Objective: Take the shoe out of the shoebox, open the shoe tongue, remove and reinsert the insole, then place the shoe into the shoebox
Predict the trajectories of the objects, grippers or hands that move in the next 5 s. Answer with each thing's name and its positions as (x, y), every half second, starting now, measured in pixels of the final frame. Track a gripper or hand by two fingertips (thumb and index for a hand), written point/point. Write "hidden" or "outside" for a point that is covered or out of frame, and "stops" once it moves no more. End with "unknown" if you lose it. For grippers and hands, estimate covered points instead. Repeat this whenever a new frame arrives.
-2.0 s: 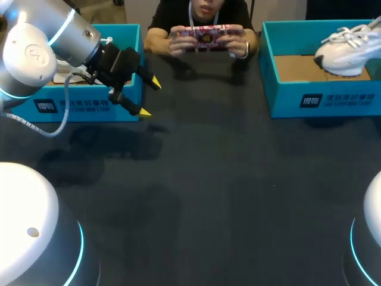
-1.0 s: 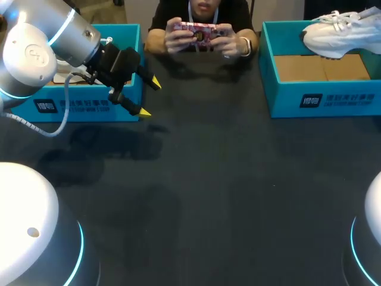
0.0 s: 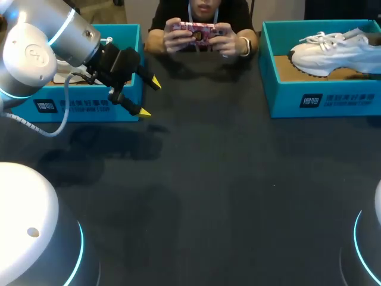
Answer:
white sneaker: (343, 56) (340, 61) (338, 66) (336, 72) (335, 78) (335, 81) stops
pink patterned phone: (199, 34) (200, 33) (200, 32) (201, 31) (200, 30) (198, 28) stops
hand on the left: (180, 20)/(192, 33) (181, 19)/(193, 32) (182, 17)/(194, 30) (182, 15)/(195, 29) (180, 14)/(195, 28) (178, 14)/(193, 27) (176, 15)/(190, 26) stops
hand on the right: (215, 26)/(209, 41) (216, 24)/(209, 39) (216, 23)/(210, 38) (217, 21)/(210, 36) (217, 20)/(210, 34) (217, 16)/(207, 32) (216, 13)/(205, 30) (217, 11)/(203, 30) stops
robot's left gripper: (158, 90)/(149, 115) (158, 90)/(149, 115) (158, 90)/(149, 115) (158, 90)/(149, 115) (158, 90)/(149, 115) (158, 90)/(149, 115) (158, 90)/(149, 115) (158, 90)/(149, 115) (158, 90)/(149, 115) (158, 86)/(146, 111) (137, 69)/(115, 92)
robot's right gripper: outside outside outside outside outside outside (374, 86)/outside (369, 71)/outside (360, 55)/outside (348, 55)/(380, 58) (349, 56)/outside

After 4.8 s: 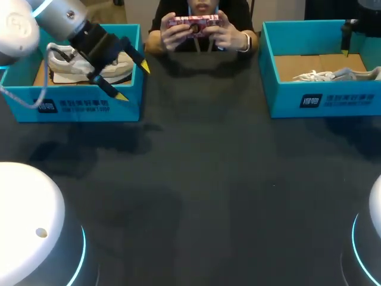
hand on the right: (218, 11)/(202, 30) (219, 11)/(203, 30) (219, 11)/(203, 30) (219, 11)/(204, 30) (218, 12)/(206, 30) (218, 12)/(207, 31) stops
robot's left gripper: (147, 75)/(128, 100) (133, 69)/(107, 87) (123, 64)/(96, 76) (102, 55)/(74, 61) (78, 51)/(51, 53) (64, 48)/(38, 46) (63, 48)/(37, 46) (60, 49)/(34, 44) (57, 50)/(36, 46) (57, 54)/(41, 52) (59, 61)/(44, 59)

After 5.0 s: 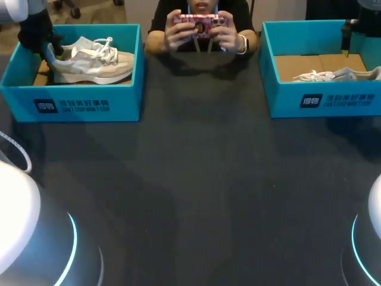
beige and white sneaker: (89, 63) (89, 61) (83, 51) (70, 25) (72, 17) (74, 9) (85, 5) (111, 10) (139, 24) (166, 43) (190, 70)
robot's left gripper: (59, 61)/(44, 59) (54, 62)/(48, 61) (46, 53)/(43, 53) (30, 28)/(25, 28) (18, 7)/(13, 7) (23, 7)/(18, 7) (37, 5)/(32, 4) (61, 10)/(56, 9) (85, 22)/(80, 22) (113, 38)/(107, 37) (133, 69)/(127, 68)

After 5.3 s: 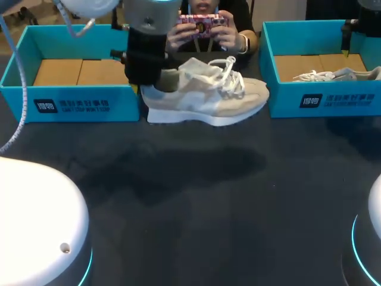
beige and white sneaker: (204, 95) (221, 117) (227, 135) (228, 144) (229, 153) (226, 160) (224, 173) (223, 179) stops
robot's left gripper: (144, 93)/(138, 92) (162, 115)/(156, 114) (168, 133)/(162, 133) (169, 147)/(164, 147) (171, 147)/(166, 146) (170, 157)/(165, 157) (166, 176)/(161, 175) (172, 180)/(163, 180) (187, 167)/(155, 168) (177, 150)/(145, 163) (150, 139)/(123, 160)

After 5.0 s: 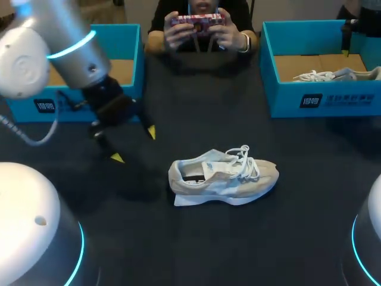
robot's left gripper: (150, 139)/(123, 160) (135, 133)/(113, 160) (121, 143)/(108, 173) (121, 153)/(119, 181) (131, 165)/(129, 192) (135, 167)/(134, 194) (149, 167)/(149, 195) (168, 171)/(169, 197) (180, 174)/(182, 200) (187, 174)/(191, 200) (190, 172)/(191, 195)

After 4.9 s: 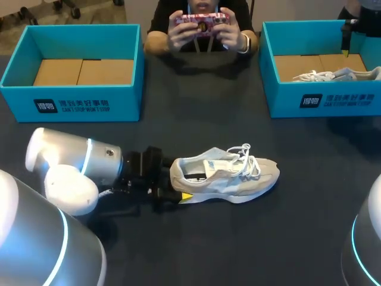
robot's right gripper: (349, 56)/outside (349, 56)/outside (349, 56)/outside (349, 56)/outside (349, 56)/outside (331, 65)/(364, 65) (296, 79)/(329, 77) (267, 92)/(300, 90) (246, 115)/(280, 113) (236, 135)/(270, 131) (236, 135)/(270, 131)

